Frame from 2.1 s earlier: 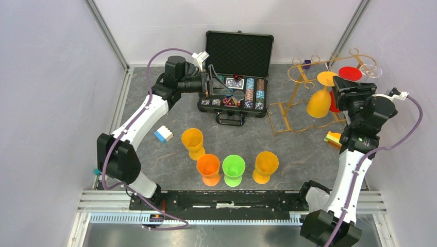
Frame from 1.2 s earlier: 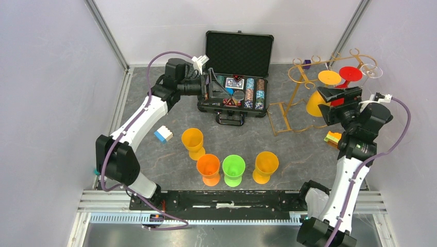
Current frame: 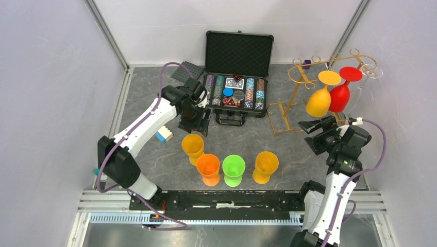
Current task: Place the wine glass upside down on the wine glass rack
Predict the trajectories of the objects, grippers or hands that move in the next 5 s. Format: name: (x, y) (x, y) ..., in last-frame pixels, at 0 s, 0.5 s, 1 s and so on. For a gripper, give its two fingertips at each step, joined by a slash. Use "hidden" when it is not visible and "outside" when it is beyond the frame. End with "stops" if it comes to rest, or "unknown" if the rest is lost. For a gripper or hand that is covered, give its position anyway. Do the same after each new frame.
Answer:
yellow wine glass: (194, 148) (194, 148) (193, 149) (195, 143) (203, 122) (223, 116) (242, 115) (246, 115) (251, 116) (262, 116) (263, 116)
robot's left gripper: (192, 132)/(206, 135) (189, 130)/(202, 133) (197, 145)/(206, 148) (204, 145)/(204, 145) (211, 125)/(211, 125) (232, 118)/(232, 118) (249, 117)/(249, 117) (253, 117)/(253, 117) (246, 113)/(256, 118) (229, 103)/(246, 111) (215, 91)/(234, 96)
robot's right gripper: (299, 123)/(305, 137) (299, 123)/(305, 137) (299, 123)/(304, 137) (298, 123)/(304, 137) (294, 125)/(300, 139) (282, 126)/(289, 137) (268, 127)/(275, 135) (264, 126)/(265, 128) (269, 124)/(269, 124) (288, 119)/(288, 119) (297, 117)/(297, 117)

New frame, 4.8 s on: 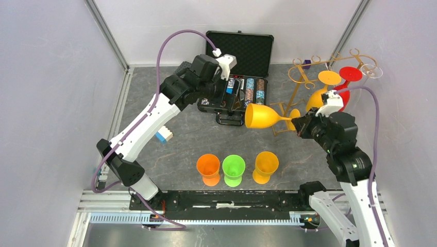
yellow wine glass: (267, 117) (258, 115) (249, 113) (233, 104) (235, 107) (237, 109) (240, 112) (239, 113) (233, 110) (223, 105) (218, 101)
robot's left gripper: (222, 96)/(240, 104) (213, 89)/(231, 92) (214, 93)/(227, 89) (210, 92)/(224, 88) (208, 91)/(222, 86) (217, 98)/(226, 90) (229, 101)/(233, 95) (238, 104)/(238, 104) (237, 104)/(237, 104) (227, 103)/(227, 103) (221, 102)/(221, 102)
robot's right gripper: (293, 119)/(293, 119) (289, 116)/(289, 116) (274, 101)/(274, 101) (259, 81)/(259, 81) (238, 91)/(238, 91) (241, 104)/(241, 104) (241, 104)/(241, 104) (239, 105)/(239, 105) (237, 113)/(239, 99) (230, 118)/(239, 99) (233, 113)/(247, 99)

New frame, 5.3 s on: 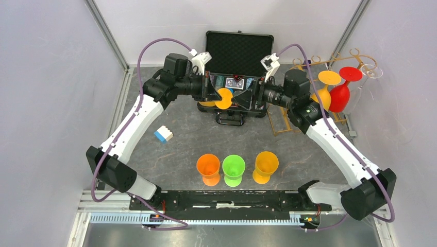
yellow wine glass: (214, 98) (217, 97) (221, 95) (226, 94) (232, 97) (239, 108) (250, 120) (264, 124) (273, 122) (282, 118) (288, 114)
robot's right gripper: (232, 99)/(240, 94) (232, 96)/(238, 95) (232, 97)/(232, 97) (232, 96)/(232, 96) (235, 101)/(235, 101) (242, 114)/(242, 114) (252, 126)/(252, 126) (262, 130)/(262, 130) (269, 122)/(269, 122) (276, 114)/(276, 114) (284, 108)/(284, 108)

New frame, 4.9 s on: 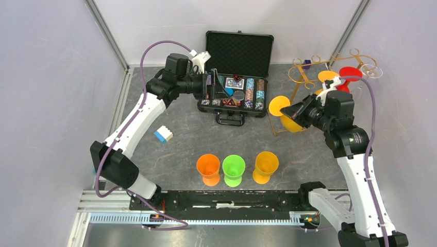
yellow wine glass: (287, 115) (296, 105) (306, 100) (311, 100) (309, 98) (310, 98) (308, 98) (305, 98) (303, 99) stops
robot's right gripper: (282, 110)/(282, 110) (293, 98)/(293, 98) (306, 91)/(306, 91) (312, 91)/(312, 91) (311, 89)/(311, 89) (312, 89)/(312, 89) (310, 88)/(310, 88) (307, 88)/(307, 88) (302, 87)/(302, 91) (296, 87)/(297, 97) (290, 94)/(293, 104)

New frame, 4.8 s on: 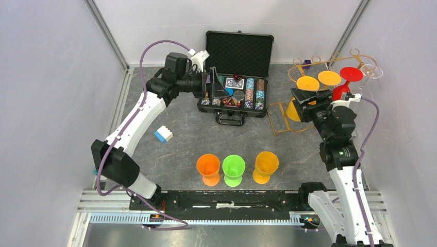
yellow wine glass: (300, 100) (300, 100) (300, 100) (300, 100) (300, 100) (300, 102) (303, 103) (306, 104) stops
yellow wine glass: (322, 94) (322, 94) (322, 94) (322, 94) (322, 94) (322, 98) (324, 99) (326, 99) stops
robot's left gripper: (216, 95)/(229, 95) (223, 102)/(234, 98) (250, 98)/(257, 91) (286, 81)/(289, 73) (292, 74)/(294, 70) (295, 71)/(295, 71) (292, 72)/(292, 72) (299, 75)/(299, 75) stops
robot's right gripper: (293, 89)/(294, 99) (288, 100)/(292, 109) (289, 118)/(301, 123) (292, 126)/(306, 129) (296, 113)/(312, 113) (300, 83)/(316, 81) (311, 73)/(329, 74) (315, 64)/(334, 65) (319, 63)/(333, 67) (319, 60)/(330, 65) (318, 57)/(329, 63)

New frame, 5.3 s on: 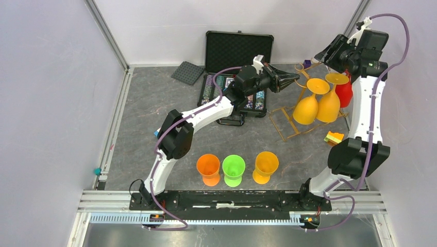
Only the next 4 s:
yellow wine glass: (330, 100) (331, 96) (329, 89) (325, 96) (320, 118) (296, 110) stops
red wine glass: (345, 88) (336, 80) (326, 73) stops
gold wire glass rack: (320, 95) (312, 92) (306, 89) stops
robot's left gripper: (300, 77)/(300, 77) (299, 86)/(299, 86) (300, 92)/(301, 89) (298, 99)/(300, 91) (293, 101)/(296, 92) (286, 102)/(289, 93) (269, 97)/(271, 88) (248, 98)/(252, 89) (232, 101)/(237, 93)
robot's right gripper: (315, 56)/(325, 62) (301, 56)/(310, 61) (292, 56)/(300, 60) (294, 56)/(305, 61) (296, 56)/(308, 61) (298, 58)/(311, 62) (320, 53)/(337, 55) (340, 96)/(360, 102) (341, 115)/(358, 123)

